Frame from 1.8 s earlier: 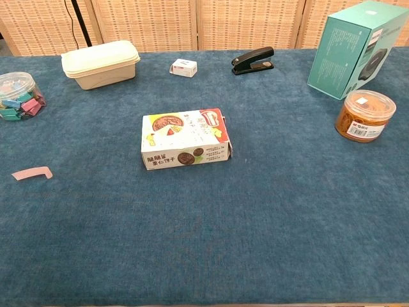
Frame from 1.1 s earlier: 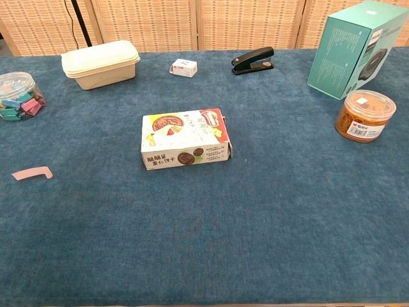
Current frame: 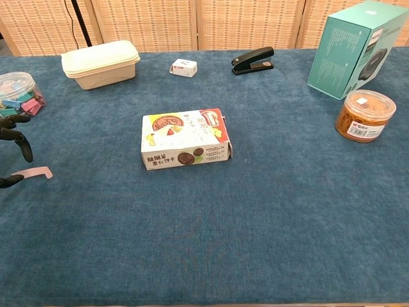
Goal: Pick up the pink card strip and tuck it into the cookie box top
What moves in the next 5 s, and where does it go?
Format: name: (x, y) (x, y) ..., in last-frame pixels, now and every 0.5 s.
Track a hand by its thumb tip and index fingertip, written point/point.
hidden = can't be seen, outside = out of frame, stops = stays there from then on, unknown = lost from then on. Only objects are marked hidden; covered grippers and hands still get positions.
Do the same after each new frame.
pink card strip: (33, 173) (33, 173) (33, 175) (40, 136) (77, 91) (114, 89) (142, 102) (157, 110) (165, 118) stops
left robot hand: (23, 177)/(30, 161) (24, 175)/(29, 166) (24, 172)/(27, 167) (31, 132)/(33, 129) (67, 85)/(70, 82) (107, 81)/(110, 79) (134, 95)/(138, 93) (149, 102)/(153, 100) (157, 103)/(161, 102) (144, 96)/(167, 47) outside

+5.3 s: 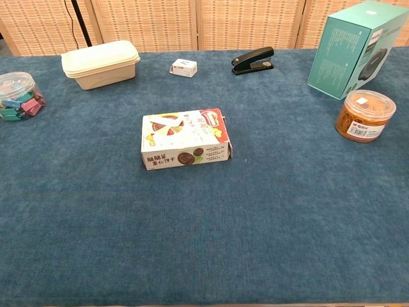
right robot hand: outside (344, 66)/(342, 0) (238, 79)/(217, 0) (194, 93)/(171, 17) (186, 97)/(160, 53) (185, 98)/(156, 93) (176, 111)/(148, 101) (184, 121)/(157, 111) (190, 125)/(164, 117) (198, 129)/(174, 122) (208, 129)/(183, 123)

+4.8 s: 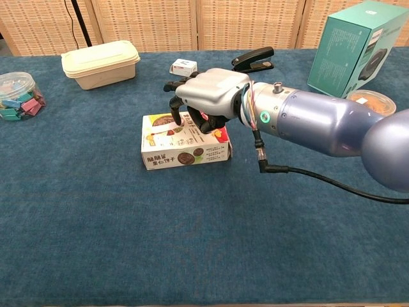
pink card strip: (168, 127) (178, 125) (178, 125) (182, 123) (185, 121) (186, 120) (186, 120) (184, 116) (187, 112) (188, 110) (194, 109)
right robot hand: (203, 130)/(179, 124) (214, 127)/(189, 121) (211, 124)/(186, 119) (212, 121)/(189, 115) (211, 119)/(187, 112) (207, 116)/(184, 109) (208, 115)/(186, 108) (215, 117)/(194, 111) (222, 119)/(199, 112) (223, 123)/(200, 117) (227, 125)/(204, 119)

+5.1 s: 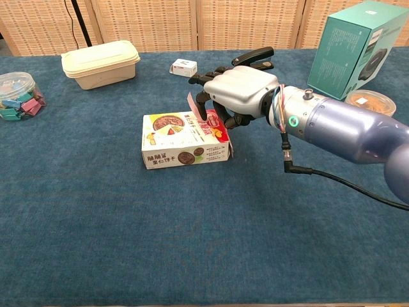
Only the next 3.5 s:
pink card strip: (195, 109) (199, 109) (203, 108) (201, 107) (205, 107) (206, 108) (210, 107) (208, 106)
right robot hand: (228, 125)/(205, 120) (229, 123)/(206, 120) (233, 121)/(212, 116) (231, 125)/(208, 120) (240, 120)/(217, 114) (236, 123)/(210, 110) (255, 100)/(230, 50) (353, 91)/(358, 0)

